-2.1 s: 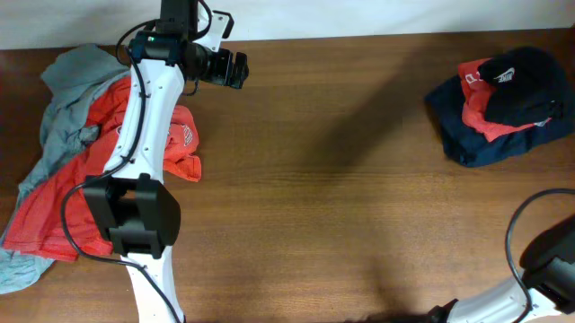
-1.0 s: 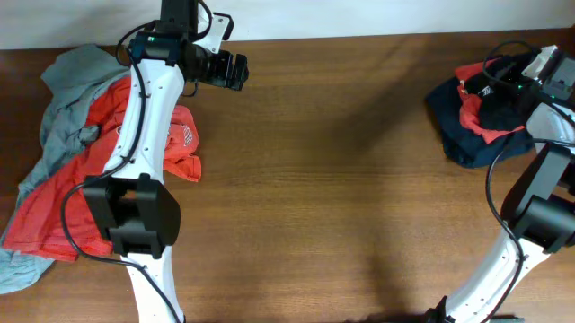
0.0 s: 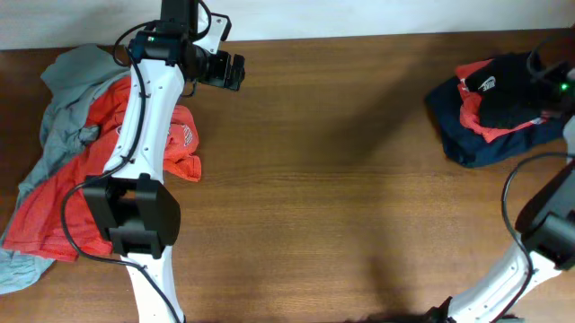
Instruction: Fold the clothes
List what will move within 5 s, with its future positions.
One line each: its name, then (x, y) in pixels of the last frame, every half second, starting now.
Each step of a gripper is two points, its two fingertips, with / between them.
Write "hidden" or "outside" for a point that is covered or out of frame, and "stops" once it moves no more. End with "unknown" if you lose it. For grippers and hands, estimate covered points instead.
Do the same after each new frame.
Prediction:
robot's left gripper: (203, 68)/(243, 75) (203, 68)/(243, 75) (197, 65)/(237, 73) (185, 53)/(227, 60) stops
robot's right gripper: (537, 77)/(538, 78) (528, 94)/(529, 95) (568, 33)/outside (507, 40)/(544, 63) (478, 67)/(514, 91) (476, 69)/(512, 92) (439, 80)/(499, 69) (421, 171)/(479, 158) (402, 199)/(451, 190) (398, 203)/(445, 193) (398, 203)/(445, 193)

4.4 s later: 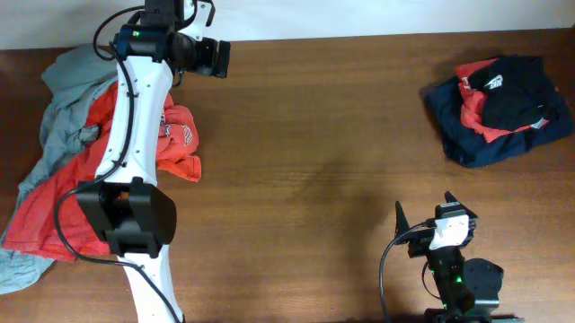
robot's left gripper: (185, 53)/(227, 61) (185, 53)/(227, 61) (185, 53)/(227, 61) (182, 56)/(227, 65) (133, 33)/(192, 47) (122, 125)/(179, 133) (140, 189)/(191, 193) (146, 203)/(195, 206) (141, 205)/(191, 207) stops

